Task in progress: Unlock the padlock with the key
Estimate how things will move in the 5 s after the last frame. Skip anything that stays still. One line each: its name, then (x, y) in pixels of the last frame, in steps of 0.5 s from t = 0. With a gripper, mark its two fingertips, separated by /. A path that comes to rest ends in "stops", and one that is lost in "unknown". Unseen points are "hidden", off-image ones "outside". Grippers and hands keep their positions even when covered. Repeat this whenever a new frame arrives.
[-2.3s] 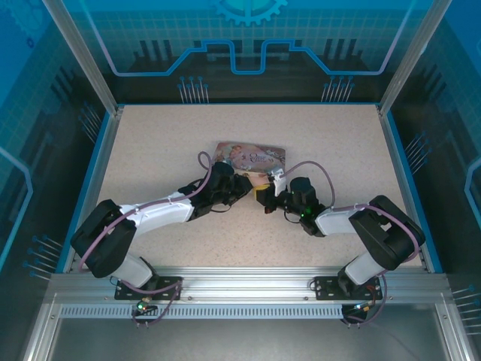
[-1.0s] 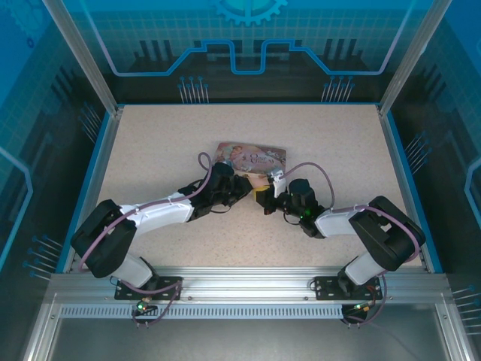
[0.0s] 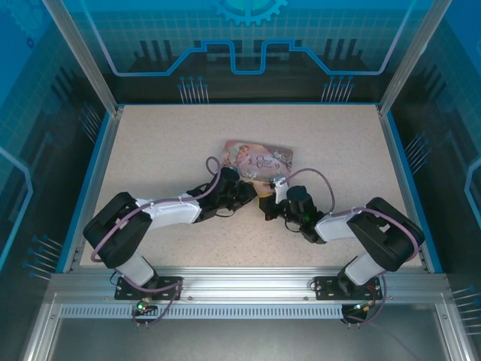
pink illustrated tin box: (256, 166) (256, 166) (255, 167) (253, 168) (251, 169) (250, 169) (250, 169) stops
robot's left gripper: (253, 195)/(255, 193) (252, 200)/(256, 196) (248, 199)/(260, 190) (233, 206)/(242, 198) (237, 205)/(243, 199) (242, 208)/(247, 201) (243, 202)/(247, 196) (243, 201)/(245, 198) (242, 200)/(244, 197) (241, 200)/(243, 197) (238, 201)/(242, 196)
robot's right gripper: (258, 198)/(258, 198) (258, 201)/(258, 201) (255, 201)/(255, 201) (253, 203)/(253, 203) (250, 204)/(250, 204) (250, 204)/(250, 204) (248, 204)/(248, 204) stops

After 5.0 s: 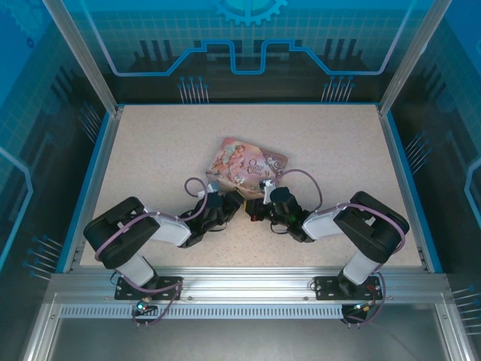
robot's right gripper: (245, 203)/(245, 203) (245, 204)/(245, 204) (244, 204)/(244, 204) (243, 203)/(243, 203) (242, 202)/(248, 202) (254, 204)/(264, 198) (247, 215)/(256, 198) (242, 207)/(246, 194) (241, 202)/(244, 193) (241, 198)/(242, 194) (241, 195)/(241, 195)

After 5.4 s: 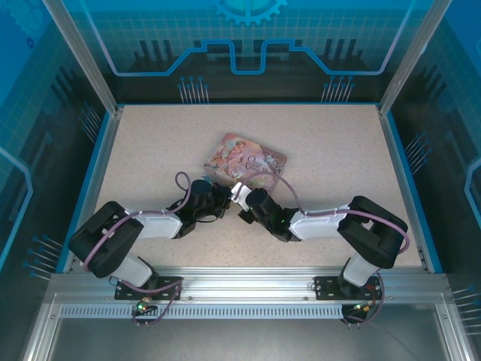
pink illustrated tin box: (245, 165) (245, 167) (245, 169) (246, 167) (247, 167) (247, 168) (243, 166) (226, 158) stops
small blue padlock: hidden hidden hidden hidden hidden (240, 197) (239, 194) (232, 184) (230, 182) (230, 181) hidden
small metal keys on ring: hidden hidden (240, 205) hidden hidden (240, 206) (240, 204) (236, 193) hidden hidden hidden
robot's left gripper: (236, 193)/(236, 193) (234, 197)/(234, 197) (233, 200)/(234, 199) (240, 198)/(240, 197) (239, 204)/(246, 203) (219, 190)/(238, 184) (183, 187)/(201, 176) (177, 184)/(193, 172) (180, 166)/(194, 155) (195, 145)/(206, 136) (201, 143)/(212, 135)
robot's right gripper: (241, 197)/(241, 197) (245, 206)/(255, 195) (272, 194)/(286, 187) (281, 197)/(296, 192) (288, 197)/(304, 193) (279, 198)/(302, 193) (261, 174)/(280, 175) (242, 148)/(256, 148) (254, 160)/(272, 154) (229, 211)/(243, 196) (225, 198)/(237, 187)

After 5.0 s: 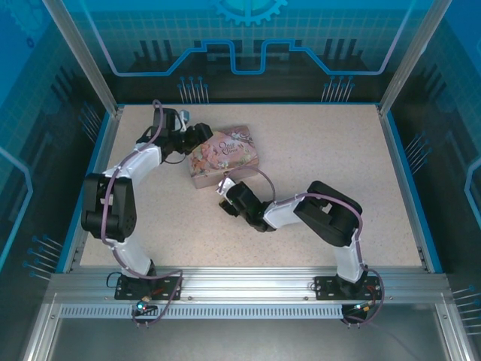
pink illustrated tin box: (223, 156) (223, 156) (223, 156) (223, 156) (223, 156) (229, 162) stops
small blue padlock: hidden hidden hidden (230, 180) (232, 180) (240, 182) hidden hidden hidden hidden (248, 178)
small metal keys on ring: hidden hidden hidden (232, 188) (237, 186) (244, 189) hidden hidden hidden hidden (250, 185)
robot's left gripper: (201, 143)/(212, 135) (202, 146)/(213, 138) (202, 148)/(213, 140) (203, 149)/(214, 141) (203, 149)/(213, 141) (209, 157)/(220, 150) (211, 160)/(221, 153) (210, 160)/(221, 153) (211, 161)/(221, 154) (211, 161)/(221, 154) (214, 164)/(225, 157)
robot's right gripper: (225, 198)/(237, 187) (230, 189)/(240, 181) (231, 187)/(236, 182) (234, 185)/(234, 185) (239, 187)/(247, 181) (242, 193)/(255, 184) (239, 191)/(253, 181) (243, 187)/(249, 182) (249, 187)/(249, 186) stops

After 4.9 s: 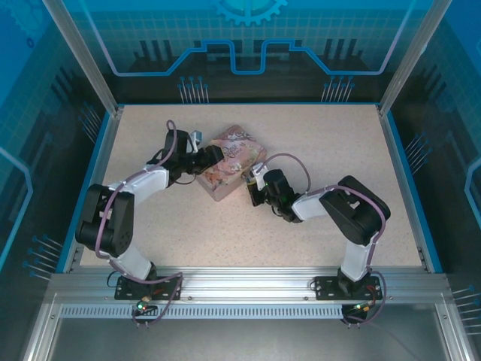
pink illustrated tin box: (229, 162) (229, 162) (229, 162) (229, 161) (228, 161) (228, 161) (228, 161) (228, 161) (225, 162) (214, 167) (207, 171)
small blue padlock: (248, 178) (248, 178) (249, 179) (250, 178) (250, 177) (250, 176) (249, 176) (248, 176) (245, 178) (237, 185) (230, 189)
small metal keys on ring: (250, 184) (248, 186) (245, 187) (249, 186) (252, 185) (251, 186) (250, 186) (247, 187) (245, 189) (242, 194) (237, 196)
robot's left gripper: (213, 163)/(224, 157) (217, 166)/(228, 159) (218, 167)/(230, 161) (219, 167)/(231, 161) (219, 167)/(231, 162) (219, 167)/(231, 161) (219, 167)/(231, 162) (219, 167)/(231, 162) (218, 167)/(231, 162) (201, 173)/(215, 167) (183, 153)/(197, 144)
robot's right gripper: (250, 185)/(250, 185) (252, 183)/(252, 183) (252, 182)/(252, 182) (254, 179)/(254, 179) (256, 166)/(257, 167) (255, 175)/(260, 176) (250, 176)/(255, 177) (248, 175)/(253, 176) (254, 176)/(257, 176) (254, 176)/(260, 177) (238, 189)/(245, 189)

